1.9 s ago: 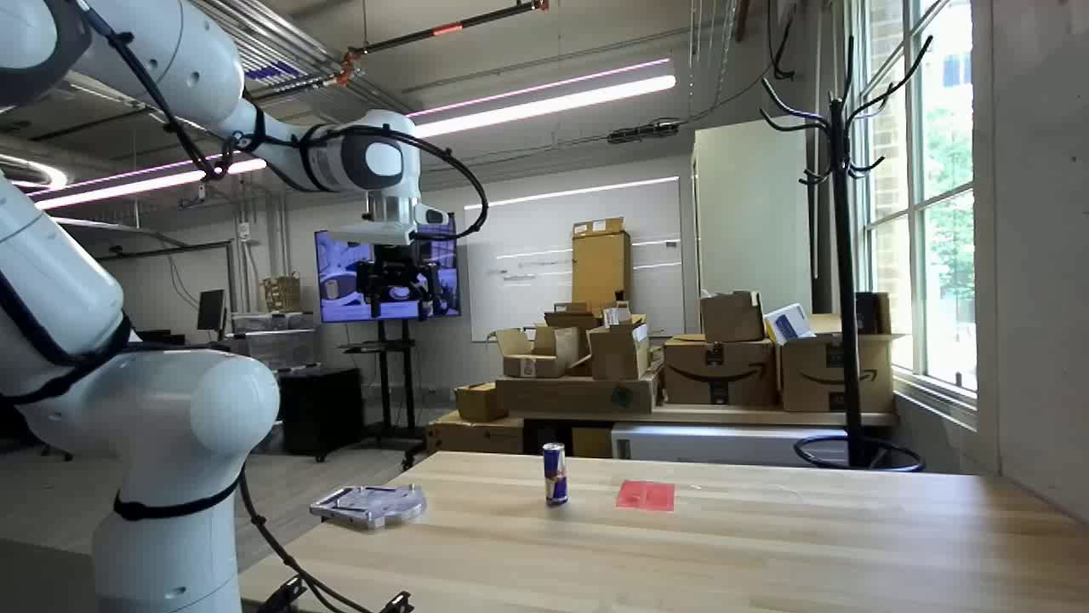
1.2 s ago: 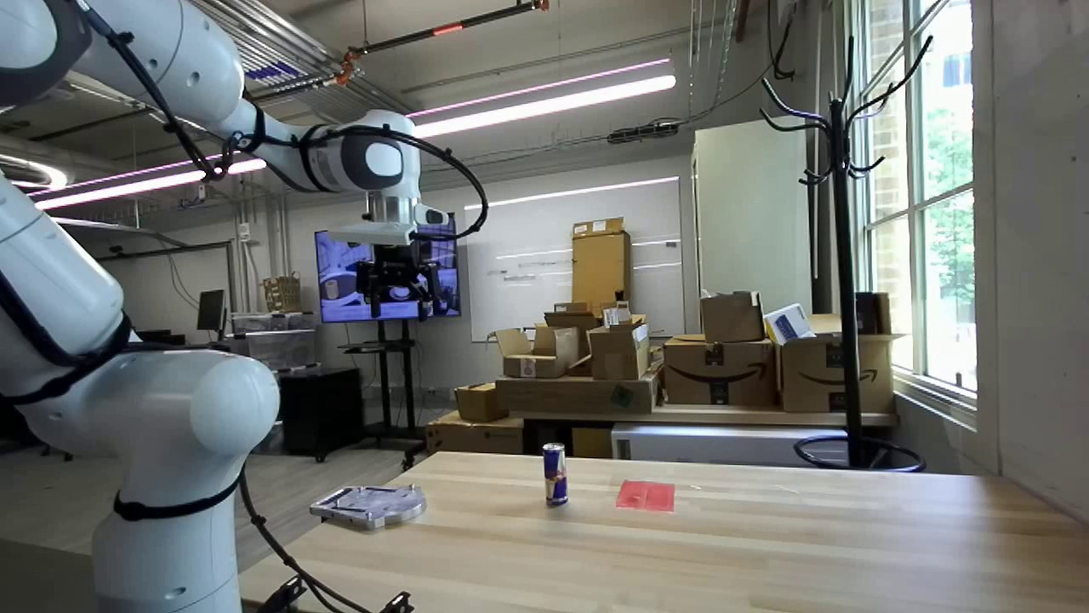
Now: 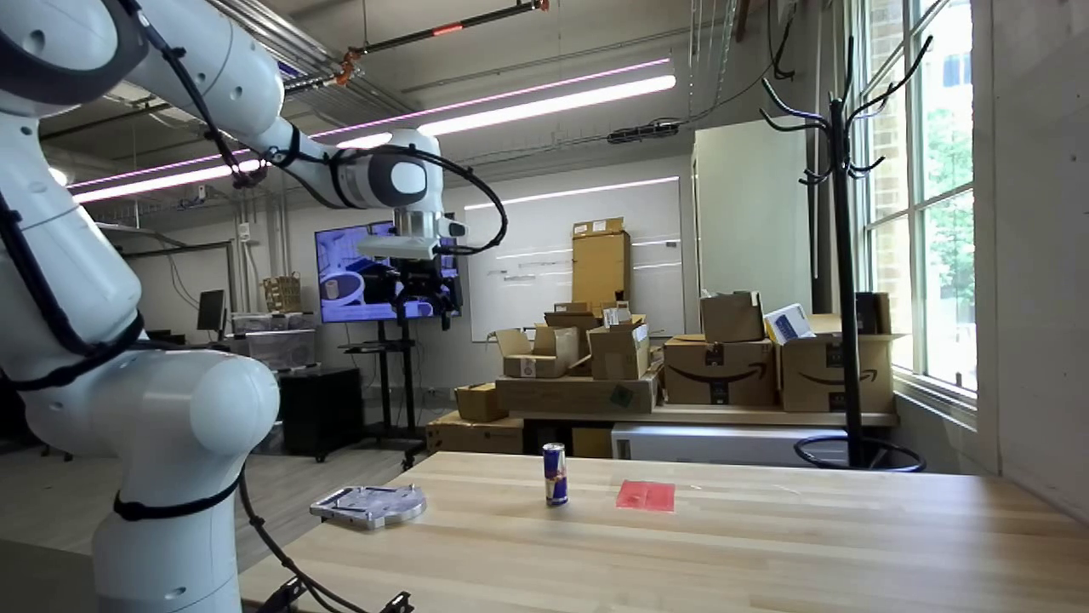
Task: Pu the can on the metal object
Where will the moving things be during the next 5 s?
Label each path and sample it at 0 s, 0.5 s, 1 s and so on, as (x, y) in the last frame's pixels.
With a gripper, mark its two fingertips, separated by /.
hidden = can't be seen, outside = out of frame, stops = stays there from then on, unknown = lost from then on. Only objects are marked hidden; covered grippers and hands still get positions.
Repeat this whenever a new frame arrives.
gripper: (446, 329)/(404, 326) (493, 350)/(455, 349) (538, 373)/(503, 371) (558, 400)/(524, 398) (561, 414)/(528, 412) (566, 429)/(533, 427) (567, 440)/(534, 437) (568, 445)/(535, 442) (568, 450)/(535, 447) stops

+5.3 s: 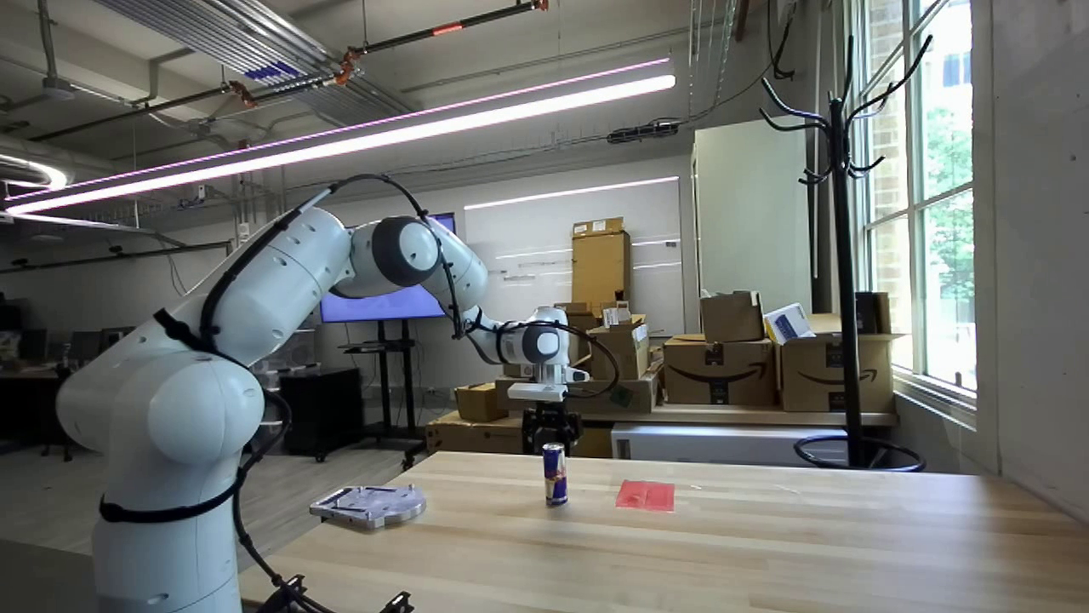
blue Red Bull can: (555, 473) (555, 473) (554, 469) (544, 453) (488, 427) (417, 439) (381, 453) (375, 460) (374, 467) stops
gripper: (570, 457)/(537, 454) (568, 459)/(536, 456) (562, 462)/(542, 460) (557, 441)/(537, 439) (496, 411)/(475, 410) (426, 424)/(403, 426) (391, 436)/(367, 440) (382, 453)/(359, 457) (385, 457)/(362, 461) (394, 450)/(357, 455) (397, 417)/(360, 423)

